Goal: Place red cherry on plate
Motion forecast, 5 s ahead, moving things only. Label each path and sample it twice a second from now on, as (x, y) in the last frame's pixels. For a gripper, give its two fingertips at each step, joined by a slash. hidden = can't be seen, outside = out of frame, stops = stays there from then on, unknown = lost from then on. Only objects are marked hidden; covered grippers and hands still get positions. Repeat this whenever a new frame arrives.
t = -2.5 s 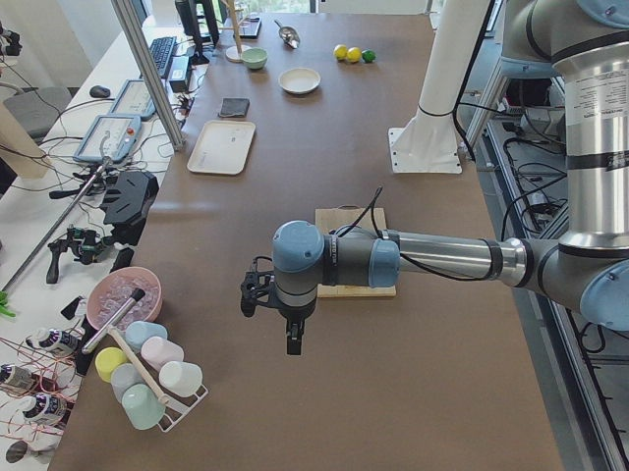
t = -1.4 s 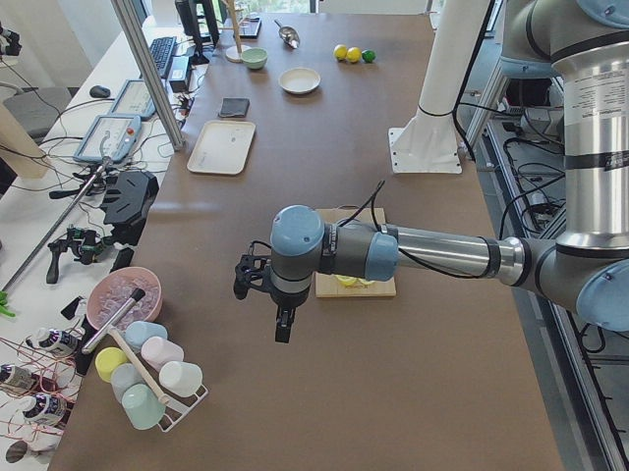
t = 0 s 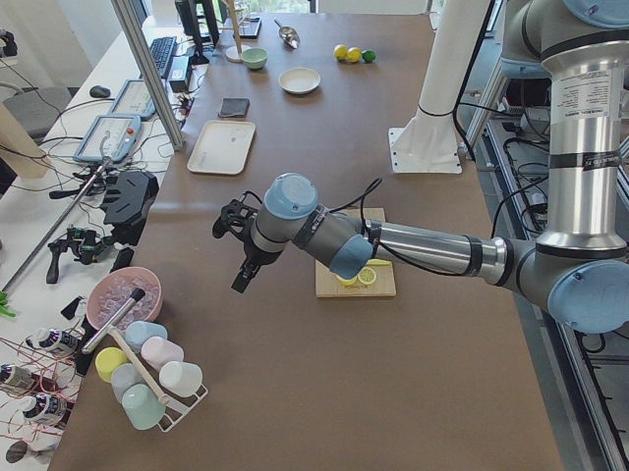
cream round plate: (299, 80) (299, 80) (299, 80) (298, 81) (295, 85) (292, 89) (299, 118) (305, 139) (307, 144) (309, 149) (310, 151)
robot's left gripper: (242, 279)/(261, 251) (249, 271)/(265, 242) (249, 271)/(265, 242) (250, 271)/(266, 242) (250, 270)/(266, 241) (249, 269)/(265, 240) (249, 266)/(265, 237) (249, 267)/(265, 238) (250, 267)/(266, 238) (266, 244)/(276, 215) (295, 219)/(302, 193)
robot's right gripper: (306, 15)/(304, 9) (302, 50)/(303, 44) (301, 73)/(303, 68) (302, 76)/(303, 74) (302, 75)/(302, 75) (298, 81)/(298, 80) (300, 110)/(300, 110) (316, 130)/(316, 130) (314, 133)/(316, 130) (295, 109)/(300, 102) (284, 56)/(287, 48)

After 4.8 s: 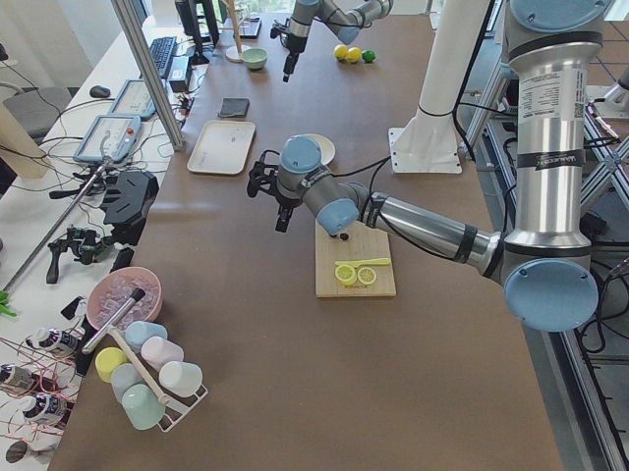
dark red cherry: (333, 234) (333, 234) (333, 234) (333, 234) (333, 234) (332, 231) (322, 205) (311, 178) (302, 153) (306, 147) (309, 143)
dark red cherry: (344, 236) (344, 236) (344, 236) (344, 236) (344, 236) (343, 234) (332, 207) (321, 180) (312, 155) (315, 148) (316, 145)
robot's left gripper: (283, 225)/(291, 197) (309, 220)/(316, 197) (328, 230)/(334, 212) (338, 231)/(341, 221) (342, 237)/(345, 230) (345, 234)/(346, 231) (343, 221)/(343, 221) (327, 180)/(327, 180) (313, 151)/(313, 151) (316, 145)/(317, 140) (315, 148)/(318, 129)
robot's right gripper: (285, 80)/(290, 72) (288, 33)/(289, 25) (297, 20)/(296, 12) (299, 19)/(298, 12) (299, 20)/(299, 12) (299, 20)/(299, 12) (300, 20)/(300, 12) (304, 12)/(304, 4) (314, 8)/outside (321, 12)/(321, 4) (323, 14)/(323, 6)

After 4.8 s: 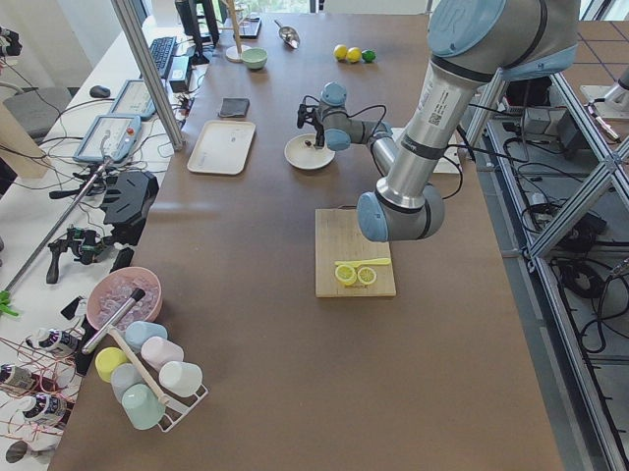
robot's left gripper: (317, 148)/(319, 135) (307, 144)/(310, 124) (267, 160)/(275, 140) (237, 223)/(254, 200) (255, 302)/(271, 271) (273, 331)/(286, 297) (275, 333)/(288, 299) (280, 338)/(293, 304) stops

